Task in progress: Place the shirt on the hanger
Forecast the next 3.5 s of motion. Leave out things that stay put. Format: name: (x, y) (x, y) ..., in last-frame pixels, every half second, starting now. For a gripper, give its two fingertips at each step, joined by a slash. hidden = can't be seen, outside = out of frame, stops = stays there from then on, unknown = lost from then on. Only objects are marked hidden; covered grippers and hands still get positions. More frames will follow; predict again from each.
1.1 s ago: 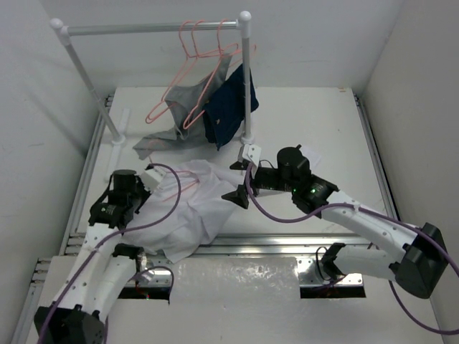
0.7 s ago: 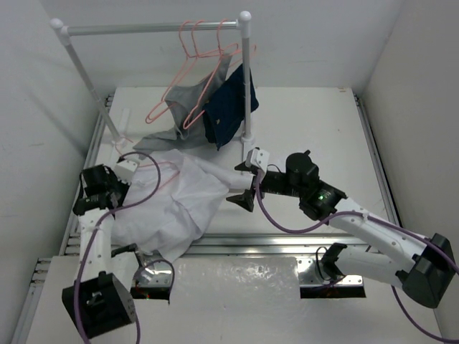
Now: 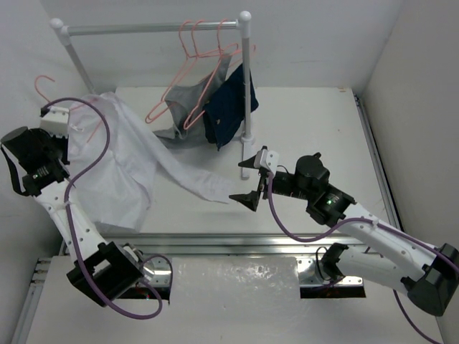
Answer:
white shirt: (120, 163) (111, 143) (123, 124) (129, 127) (135, 131) stops
pink hanger: (73, 129) (77, 93) (98, 63) (110, 68) (120, 74) stops
robot's left gripper: (58, 147)/(58, 147) (63, 103)/(64, 103) (87, 75)/(88, 75) (104, 90)/(105, 90) (109, 94)/(113, 95) (95, 94)/(117, 99) (98, 130)/(121, 134) (132, 192)/(149, 199)
robot's right gripper: (229, 195)/(237, 166) (230, 195)/(238, 165) (232, 198)/(240, 168) (232, 198)/(240, 168) (232, 198)/(240, 168) (232, 193)/(244, 167) (245, 184)/(263, 168) (275, 190)/(296, 189)

